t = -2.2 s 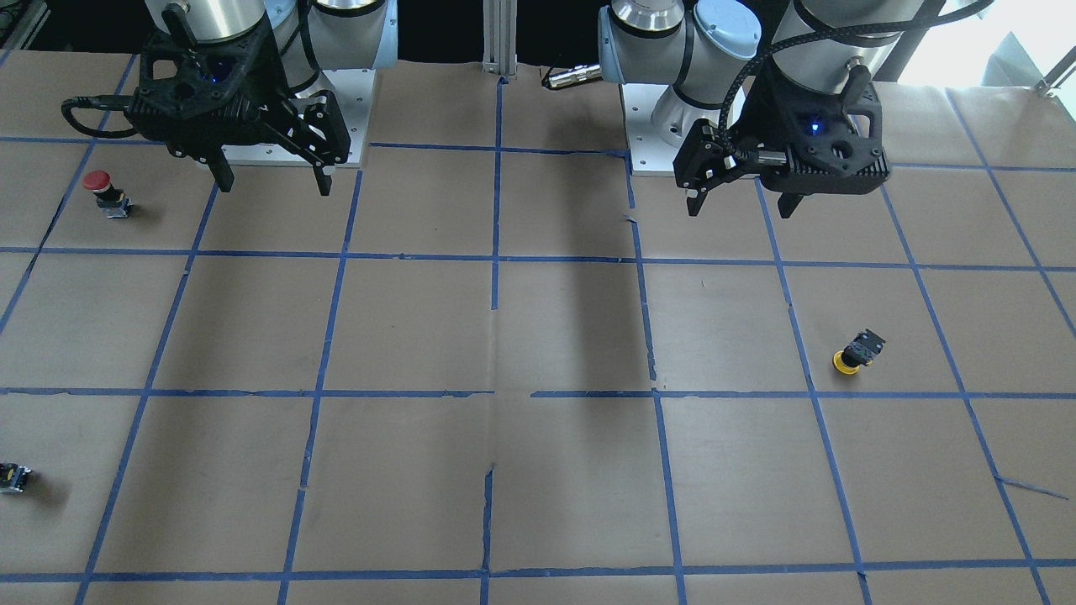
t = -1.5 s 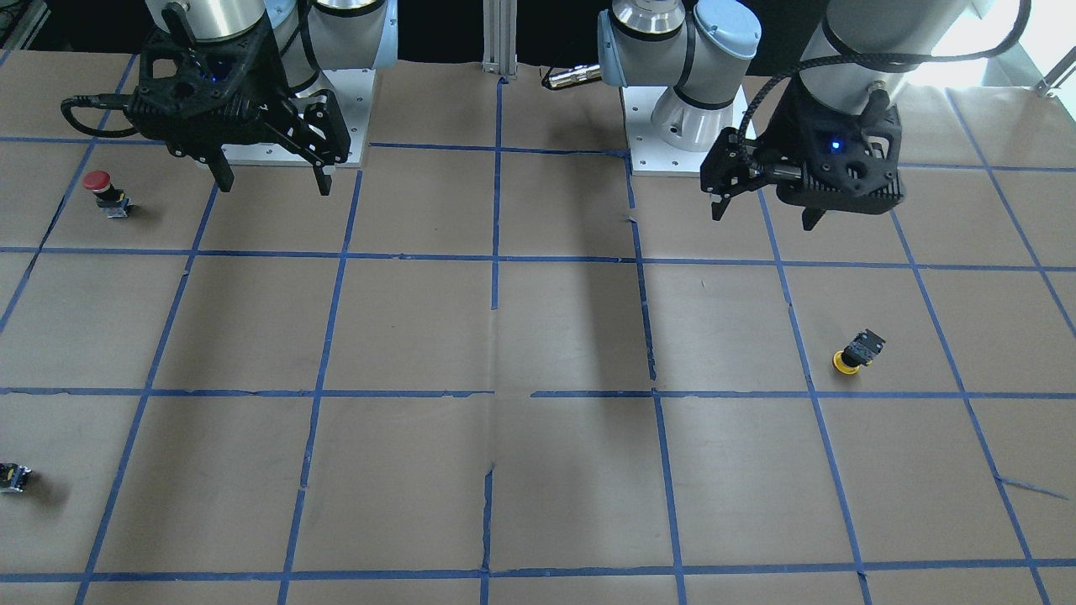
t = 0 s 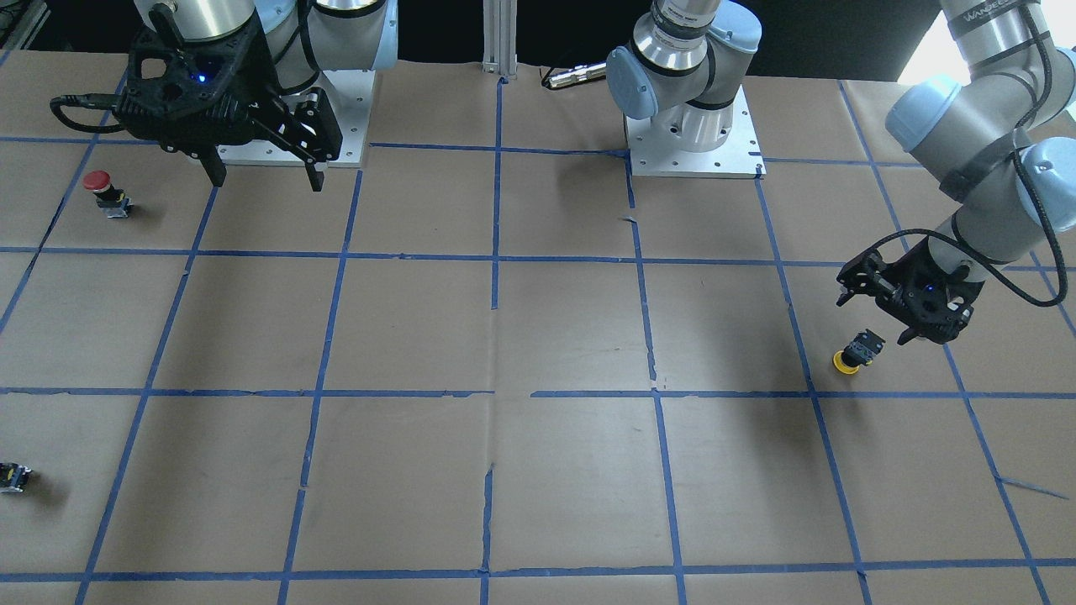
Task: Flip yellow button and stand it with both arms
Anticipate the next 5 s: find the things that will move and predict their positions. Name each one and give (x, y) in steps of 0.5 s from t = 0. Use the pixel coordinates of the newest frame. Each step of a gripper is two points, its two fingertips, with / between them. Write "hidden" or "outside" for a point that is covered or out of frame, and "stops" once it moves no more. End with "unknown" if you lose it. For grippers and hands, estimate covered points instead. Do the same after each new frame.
yellow push button: (859, 351) (859, 351) (851, 348) (826, 337) (800, 327) (750, 312) (631, 282) (541, 256) (480, 234) (450, 219) (446, 214)
robot's left gripper: (896, 338)/(841, 303) (906, 361)/(853, 325) (894, 367)/(845, 332) (872, 358)/(850, 341) (863, 350)/(842, 332) (770, 314)/(753, 296) (640, 285)/(626, 265) (549, 260)/(542, 240) (487, 235)/(483, 214) (463, 225)/(460, 205) (458, 221)/(455, 201)
robot's right gripper: (315, 189)/(226, 184) (313, 185)/(224, 180) (313, 185)/(224, 180) (312, 185)/(223, 180) (312, 185)/(223, 180) (301, 182)/(213, 175) (238, 178)/(167, 167) (183, 146)/(140, 127) (229, 147)/(225, 116) (319, 194)/(322, 142) (400, 210)/(394, 156)

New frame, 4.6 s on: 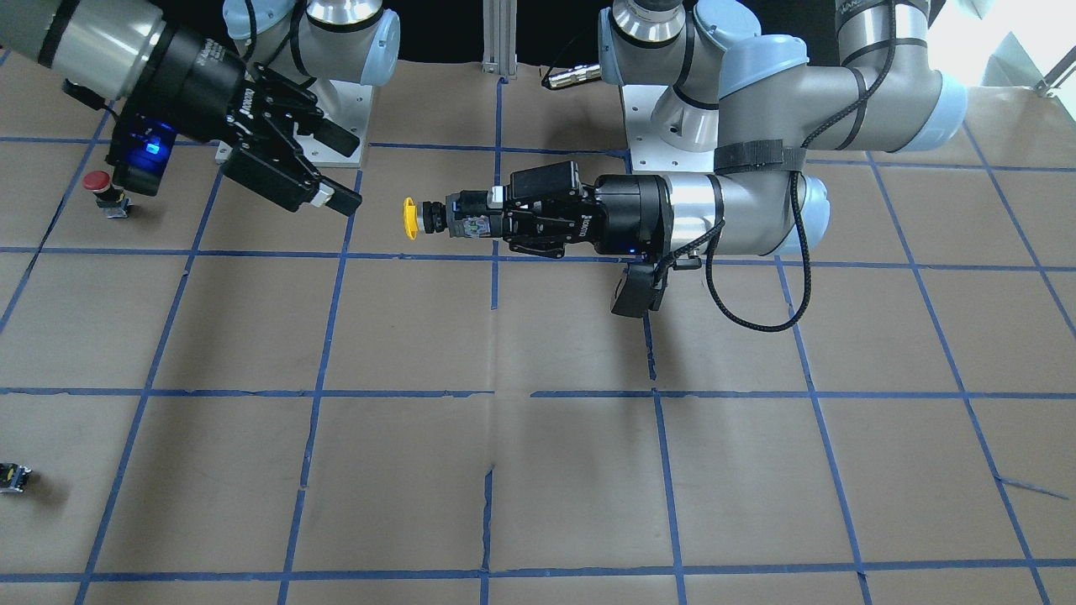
yellow push button: (447, 215) (446, 214) (446, 213) (443, 213) (432, 219) (420, 225) (378, 238) (290, 249) (173, 263) (71, 293) (59, 298)
robot's left gripper: (461, 223)/(458, 203) (458, 221)/(455, 201) (457, 221)/(454, 201) (457, 220)/(454, 199) (457, 218)/(454, 199) (467, 217)/(459, 182) (501, 229)/(478, 198) (557, 266)/(521, 240) (630, 306)/(583, 288) (680, 310)/(619, 294) (702, 295)/(633, 279)
robot's right gripper: (342, 202)/(343, 148) (405, 214)/(399, 159) (420, 233)/(413, 181) (424, 230)/(419, 199) (419, 230)/(416, 205) (406, 237)/(403, 212) (356, 255)/(347, 237) (284, 259)/(259, 249) (195, 268)/(161, 265) (86, 297)/(49, 300) (56, 318)/(20, 326)

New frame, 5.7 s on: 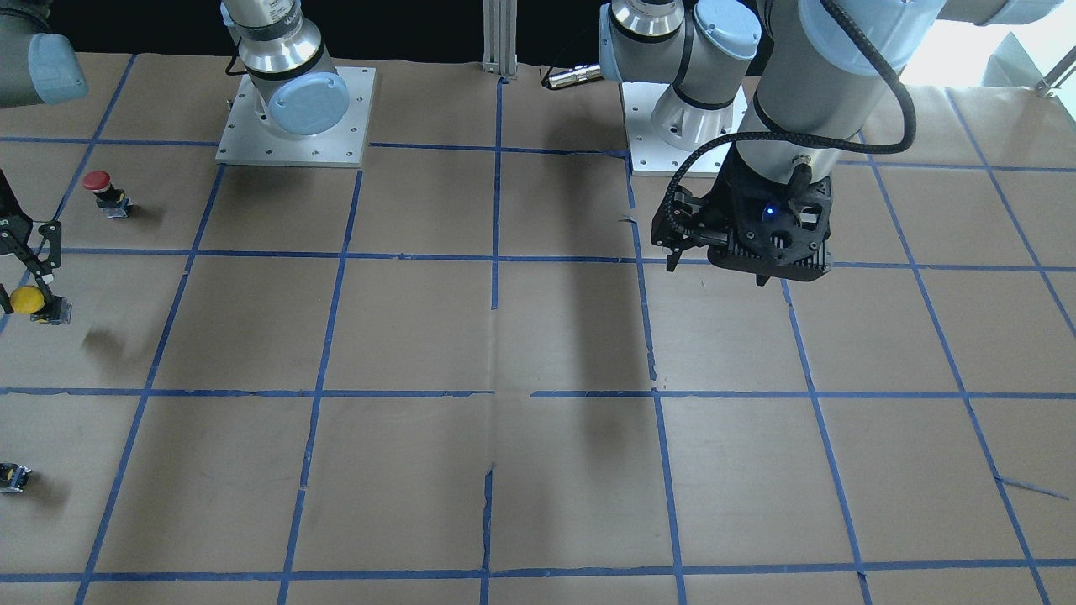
yellow push button: (40, 306) (54, 307) (64, 309) stops
robot's left gripper: (756, 279)/(674, 266) (762, 275)/(679, 267) (770, 275)/(687, 269) (770, 275)/(688, 269) (771, 274)/(688, 269) (773, 273)/(690, 268) (786, 272)/(703, 268) stops
robot's right gripper: (52, 305)/(18, 314) (65, 303)/(32, 312) (77, 306)/(45, 316) (62, 310)/(29, 318) (65, 308)/(21, 318) (67, 302)/(17, 313) (39, 283)/outside outside (47, 215)/outside (187, 193)/(123, 189) (295, 190)/(233, 185)

